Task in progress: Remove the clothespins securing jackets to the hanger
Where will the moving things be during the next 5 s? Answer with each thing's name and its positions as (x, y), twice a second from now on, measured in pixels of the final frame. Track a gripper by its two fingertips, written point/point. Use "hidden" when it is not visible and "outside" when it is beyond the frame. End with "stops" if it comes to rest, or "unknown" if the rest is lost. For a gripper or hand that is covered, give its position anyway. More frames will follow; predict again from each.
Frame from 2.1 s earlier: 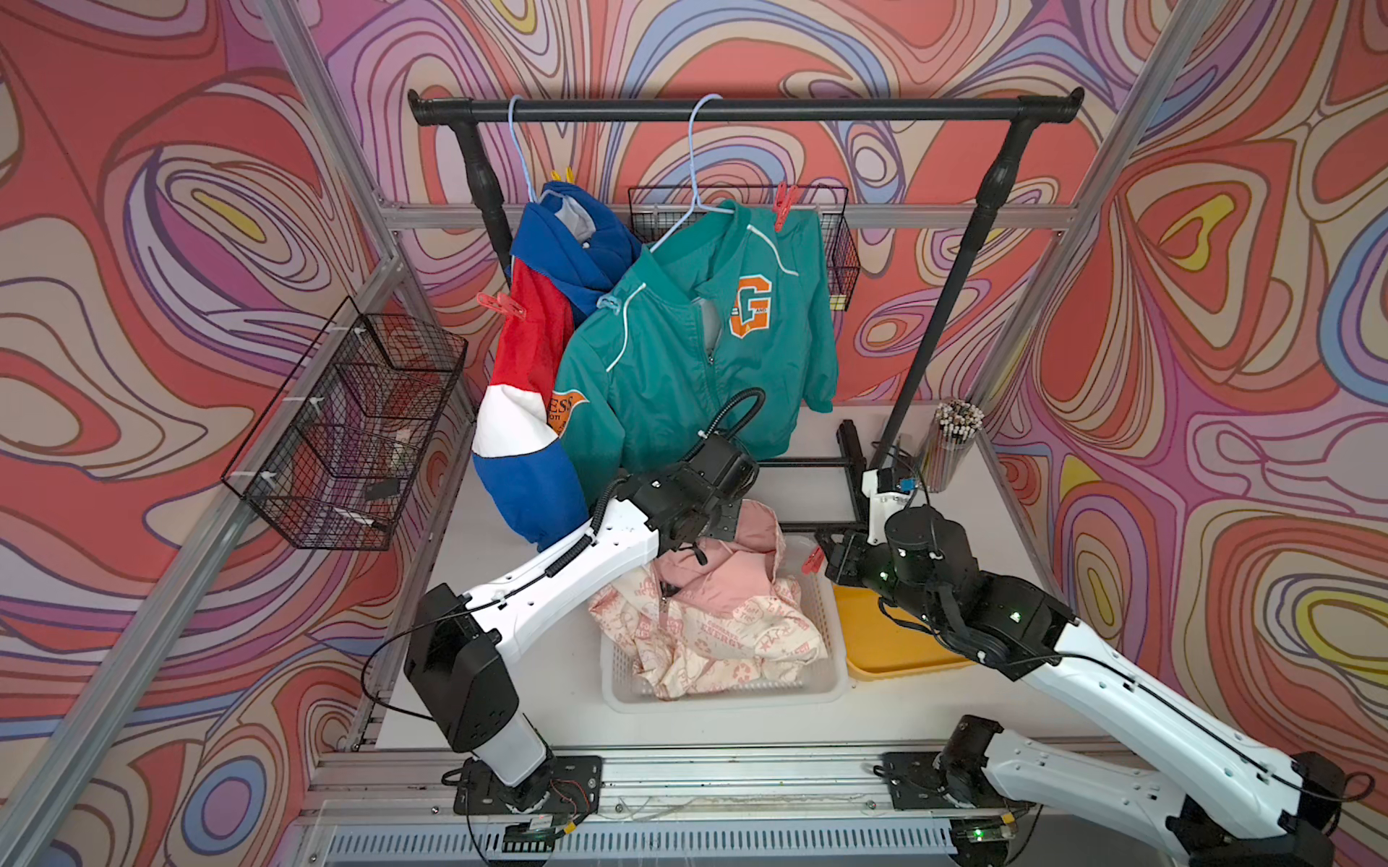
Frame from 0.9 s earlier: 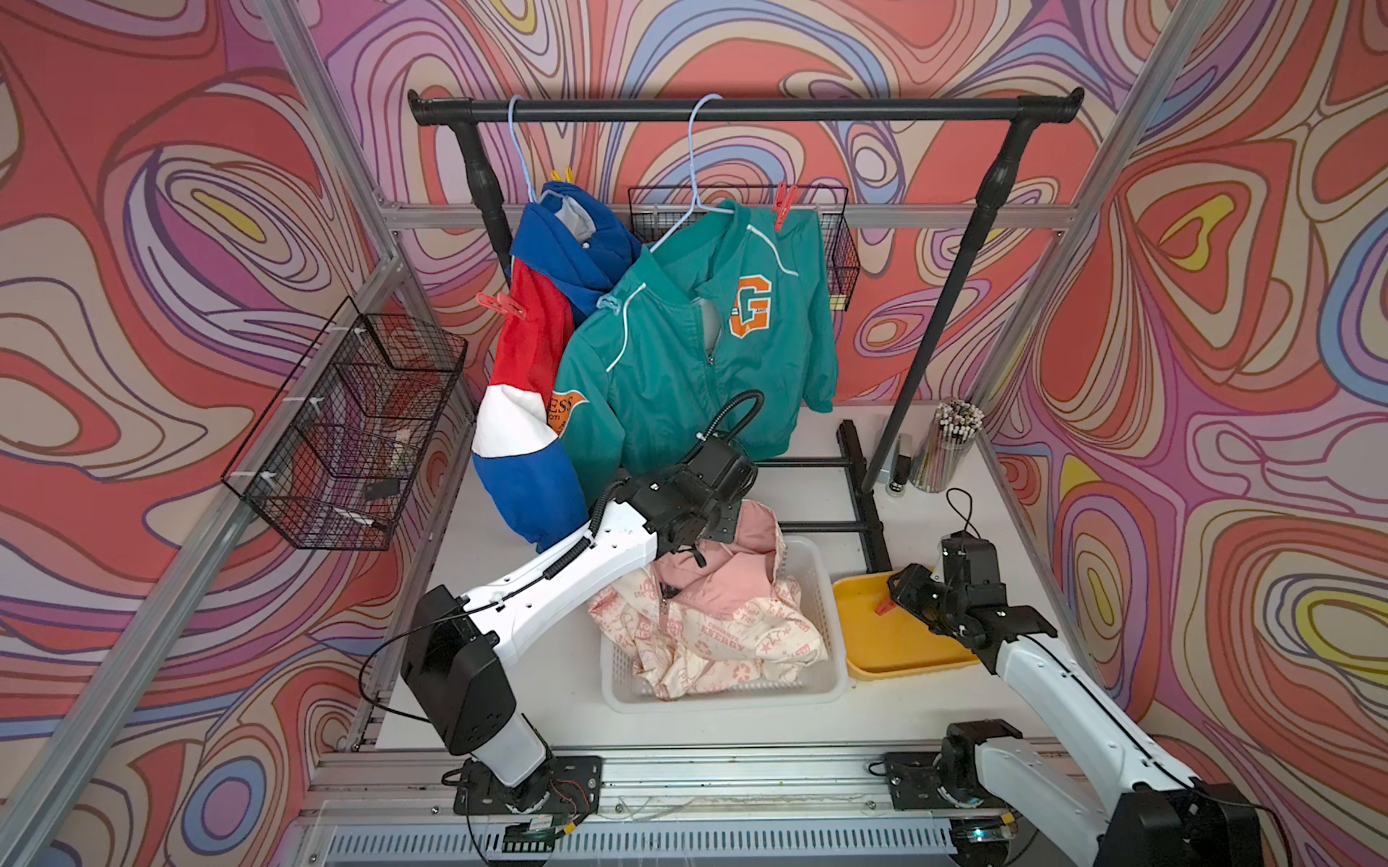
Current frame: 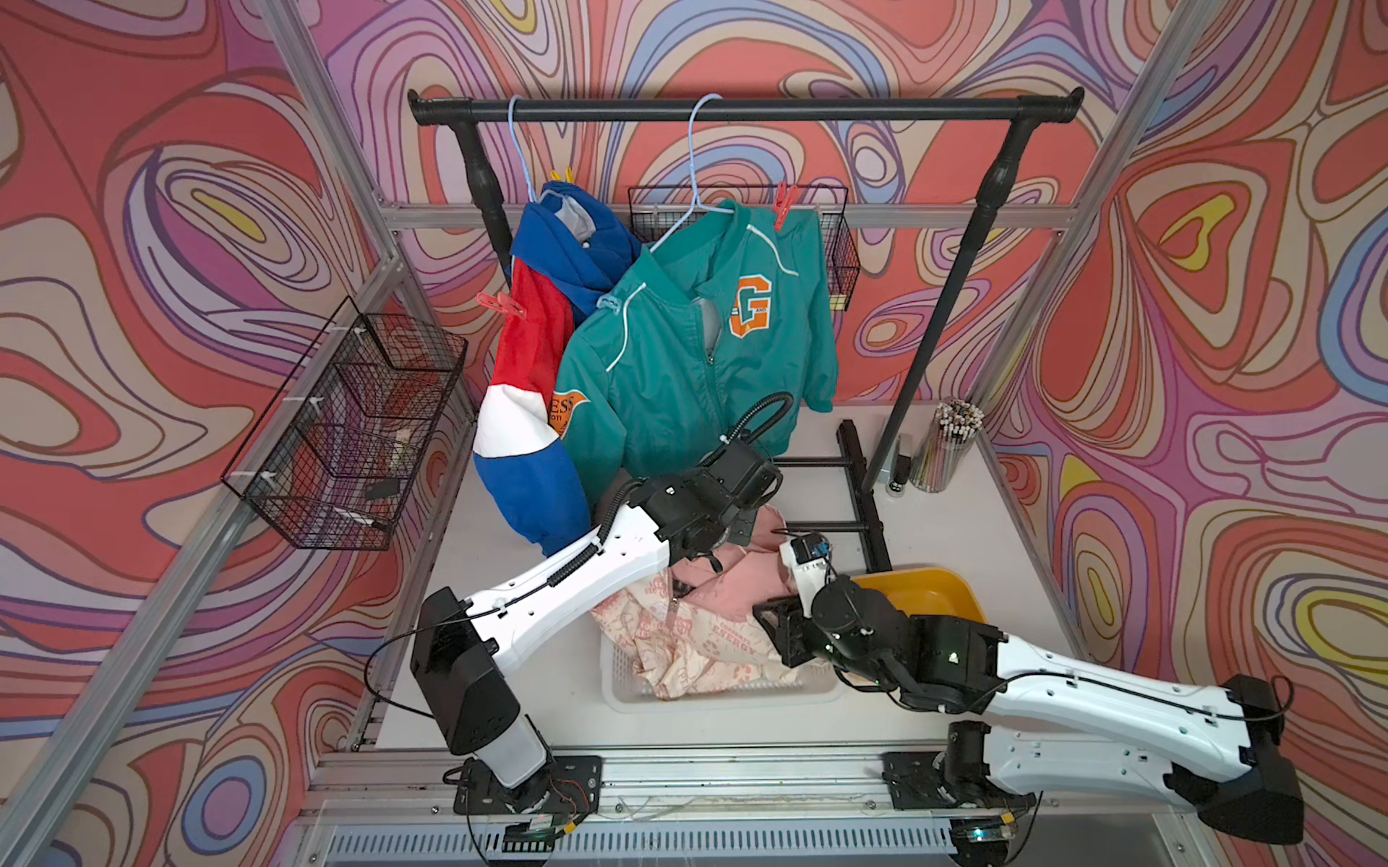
robot's left gripper: (726, 504)/(728, 505) (728, 509)/(731, 509) (743, 525)/(746, 525) (716, 528)/(751, 537) (628, 554)/(664, 555) (622, 590)/(650, 582) (626, 587)/(650, 578) (635, 583)/(653, 574) (636, 581)/(646, 575) (638, 579)/(642, 576) (630, 566)/(633, 565)
robot's right gripper: (757, 607)/(770, 602) (773, 601)/(784, 601) (787, 584)/(804, 586) (783, 583)/(801, 584) (776, 582)/(793, 582) (769, 578)/(784, 578) stops

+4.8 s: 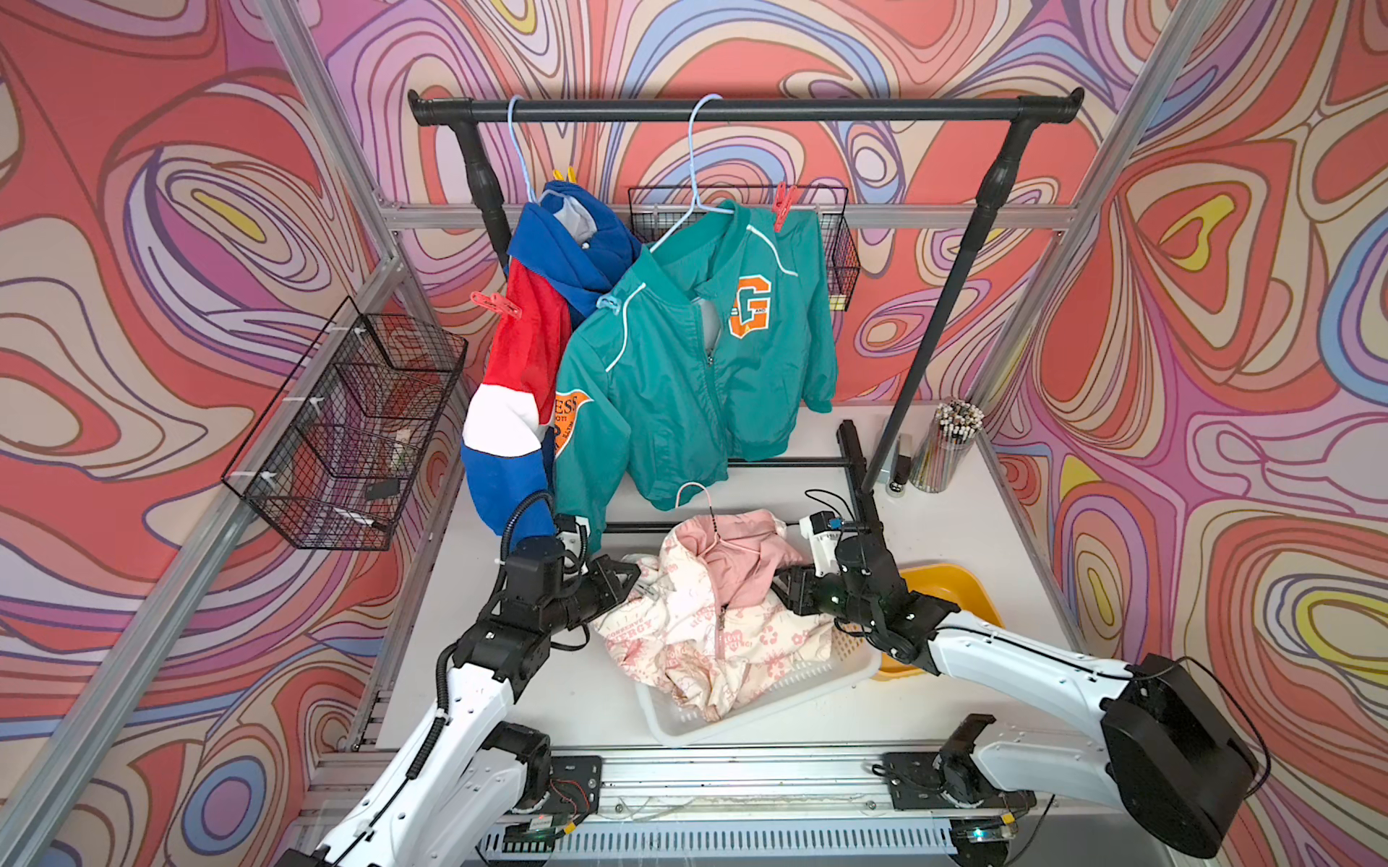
grey clothespin: (638, 564) (635, 564) hidden hidden hidden hidden hidden hidden (913, 610) stops
robot's left gripper: (636, 572)/(639, 570) (621, 554)/(624, 553) (670, 556)/(674, 556) (682, 560)/(685, 560) (685, 562)/(688, 561) (685, 557)/(690, 557) (644, 545)/(694, 546) (645, 561)/(698, 563) (642, 566)/(696, 570) (645, 576)/(697, 580) (665, 574)/(687, 575)
robot's right gripper: (766, 578)/(780, 577) (771, 583)/(794, 581) (707, 587)/(746, 558) (685, 593)/(717, 564) (676, 588)/(698, 567) (678, 586)/(683, 580) (828, 515)/(835, 515) (908, 595)/(914, 599) (903, 557)/(927, 574) (744, 517)/(778, 518) (705, 519)/(738, 517)

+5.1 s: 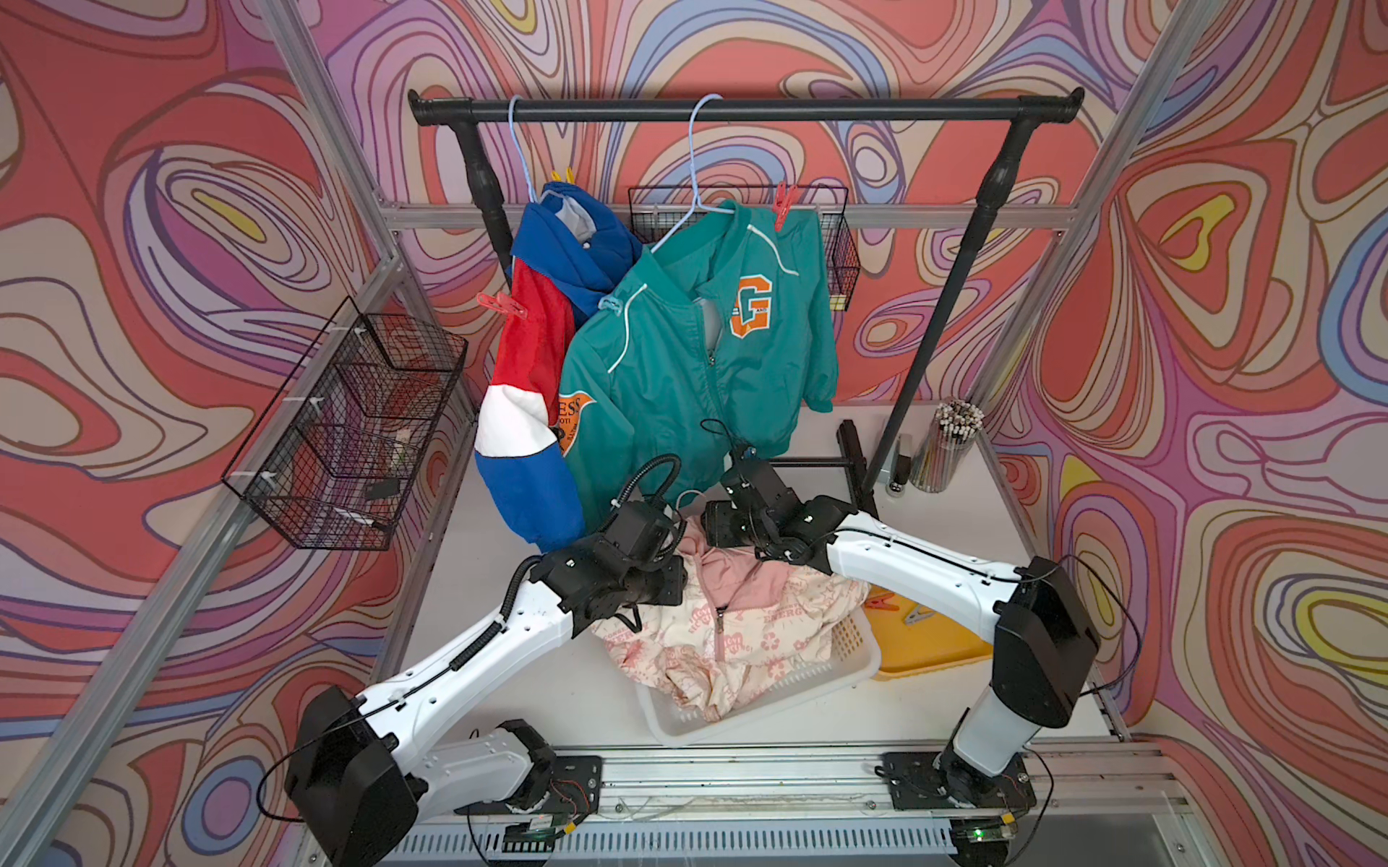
pink floral jacket: (729, 611) (729, 611) (729, 611) (731, 607) (724, 608) (720, 609) (728, 606) (742, 600) (756, 594) (761, 593) (772, 596)
pink wire hanger: (718, 551) (718, 551) (720, 551) (748, 534) (743, 538) (742, 537) (754, 531) (773, 524) (793, 516) stops
robot's left gripper: (666, 576)/(686, 577) (673, 577)/(680, 577) (674, 578)/(679, 579) (638, 547)/(686, 553) (658, 541)/(713, 547) (697, 552)/(713, 553) (667, 551)/(668, 552) (638, 549)/(640, 549) (631, 547)/(632, 547) (644, 563)/(645, 563) (660, 594)/(685, 597)
robot's right gripper: (703, 519)/(734, 517) (709, 524)/(724, 523) (711, 528)/(713, 528) (751, 494)/(753, 494) (746, 506)/(748, 505) (749, 504)/(751, 504) (779, 490)/(781, 490) (815, 486)/(817, 486) (834, 481)/(835, 481) stops

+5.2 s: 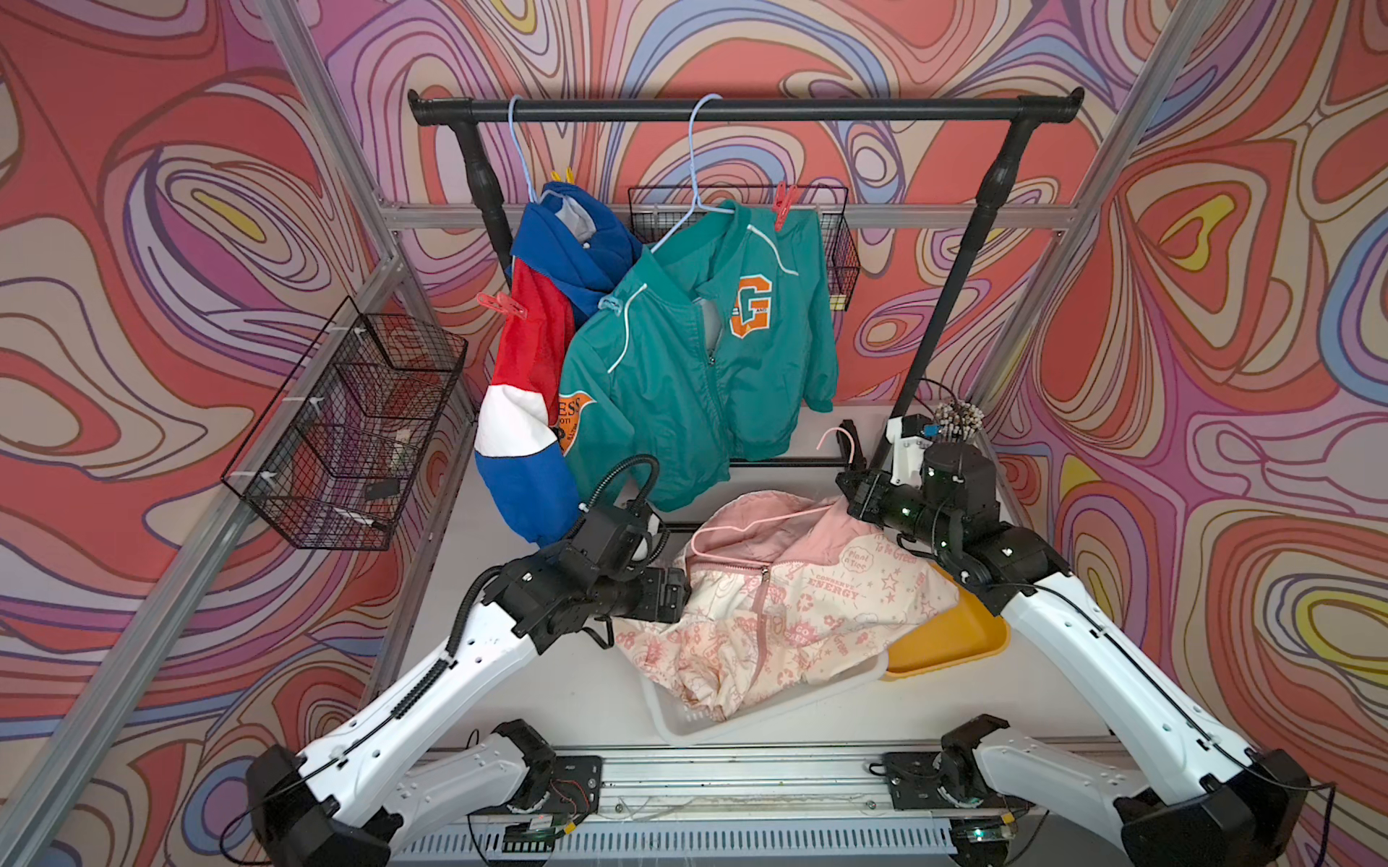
pink floral jacket: (776, 598) (771, 598) (769, 598) (763, 600) (754, 603) (750, 603) (743, 603) (722, 608) stops
pink wire hanger: (798, 514) (792, 517) (789, 519) (769, 514) (724, 499) (691, 481) (696, 477) (689, 464) (664, 444) (683, 438) (712, 436)
robot's left gripper: (638, 586)/(689, 593) (661, 560)/(688, 567) (695, 566)/(699, 567) (684, 570)/(686, 570) (609, 564)/(611, 565) (580, 564)/(582, 564) (583, 564)/(586, 565) (578, 533)/(580, 534) (561, 521)/(564, 522) (597, 520)/(599, 521) (635, 506)/(637, 506)
robot's right gripper: (840, 477)/(841, 477) (825, 480)/(826, 480) (820, 481)/(821, 481) (817, 475)/(846, 480) (889, 497)/(933, 524) (886, 571)/(921, 607) (894, 580)/(895, 581) (766, 581)/(767, 581) (741, 602)/(753, 605) (826, 490)/(856, 507) (854, 457)/(853, 471)

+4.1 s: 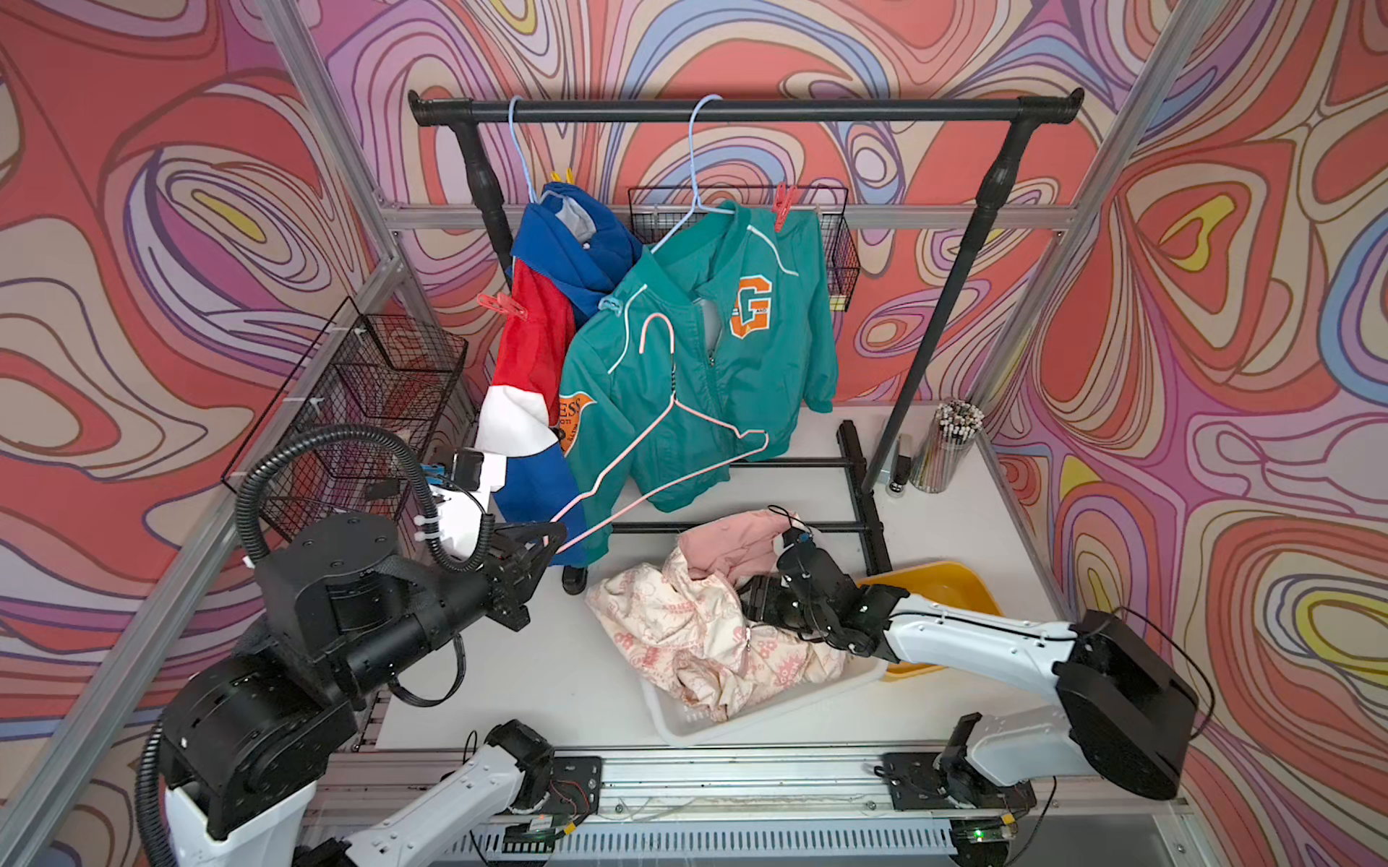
pink wire hanger: (659, 440) (689, 438) (718, 435) (742, 435) (743, 443) (744, 451) (816, 389) (923, 306) (1051, 232) (1027, 235) (1003, 237)
robot's left gripper: (565, 523)/(568, 524) (607, 516)/(609, 517) (641, 505)/(643, 506) (639, 502)/(641, 502) (643, 504)/(645, 504) (637, 512)/(639, 512) (565, 523)/(617, 528) (535, 545)/(599, 559) (550, 556)/(612, 571) (558, 565)/(619, 578) (565, 560)/(626, 572)
robot's right gripper: (736, 595)/(763, 602) (843, 477)/(866, 496) (854, 456)/(851, 467) (854, 458)/(857, 472) (857, 446)/(855, 454) (863, 441)/(863, 441) (899, 406)/(899, 406) (1148, 295)/(1149, 295) (1204, 218)/(1206, 218) (1163, 210)/(1166, 211) (1126, 236)/(1129, 236)

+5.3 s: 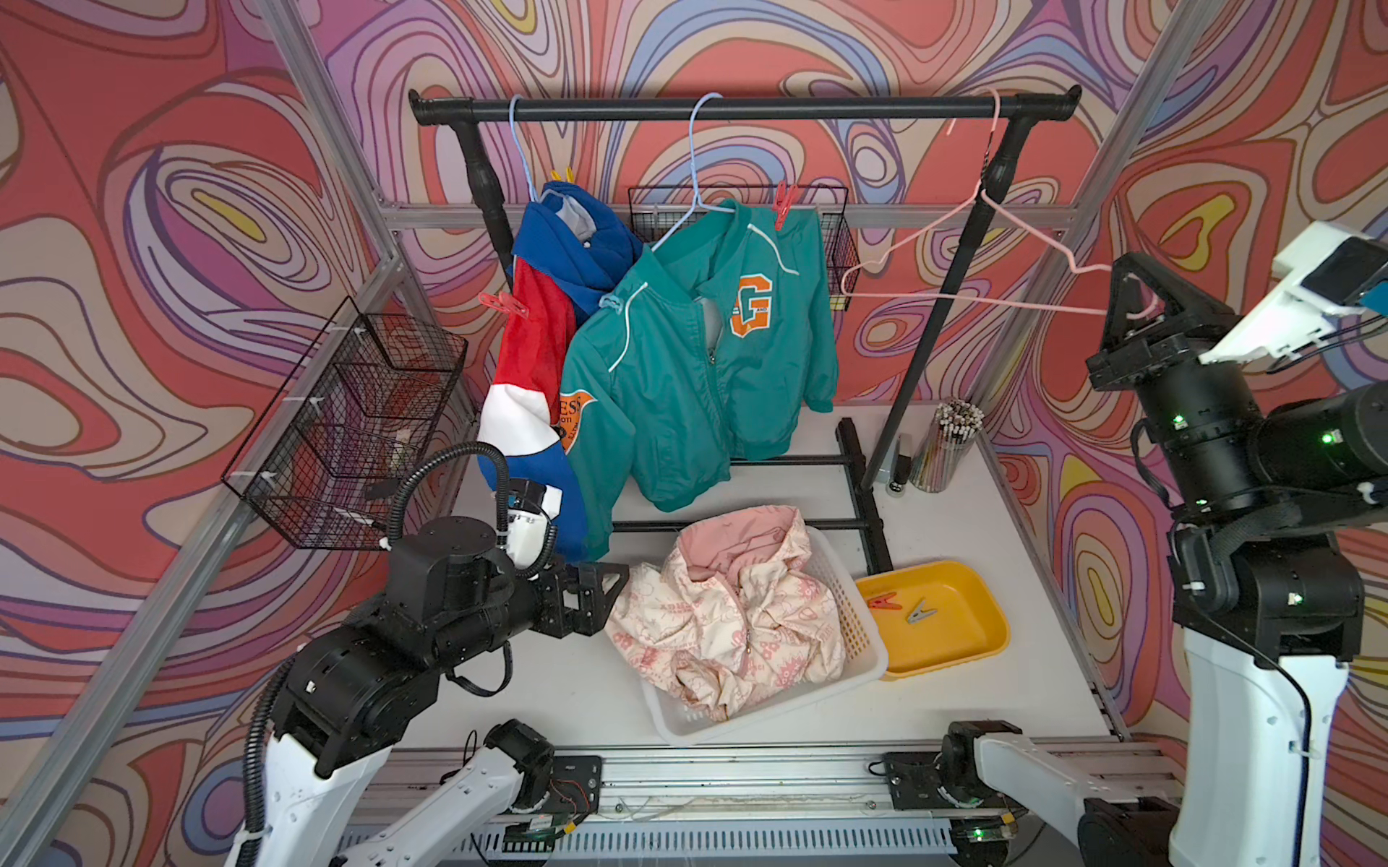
pink wire hanger: (989, 238) (971, 240) (953, 242) (937, 242) (928, 238) (920, 234) (966, 246) (937, 246) (951, 256) (925, 245) (916, 241)
teal letter jacket: (698, 360) (698, 360) (698, 360) (701, 360) (713, 360) (724, 360) (701, 368) (658, 381) (682, 384) (697, 420) (715, 433)
light blue hanger: (701, 212) (701, 212) (701, 212) (702, 212) (710, 212) (718, 212) (706, 210) (676, 196) (678, 190) (704, 221) (728, 234)
coral red clothespin: (783, 206) (783, 206) (783, 206) (784, 205) (789, 201) (794, 197) (778, 201) (753, 203) (782, 189) (819, 225) (851, 241)
light blue clothespin: (609, 303) (609, 303) (609, 303) (612, 304) (625, 307) (638, 310) (629, 305) (590, 280) (566, 304) (575, 338) (592, 350)
robot's left gripper: (568, 558)/(629, 570) (570, 510)/(633, 524) (569, 394)/(631, 416) (557, 333)/(608, 347) (582, 338)/(611, 347) (624, 349)/(629, 351) (620, 352)/(623, 352) (582, 314)/(586, 314) (569, 359)/(572, 359) (582, 385)/(584, 386) (586, 409)/(587, 410)
robot's right gripper: (1119, 257)/(1125, 258) (1059, 288)/(1111, 297) (1009, 336)/(1063, 343) (945, 412)/(985, 415) (919, 437)/(951, 440) (905, 446)/(934, 450) (882, 449)/(912, 456) (805, 469)/(845, 465) (813, 466)/(856, 464) (906, 438)/(953, 458) (891, 407)/(932, 429)

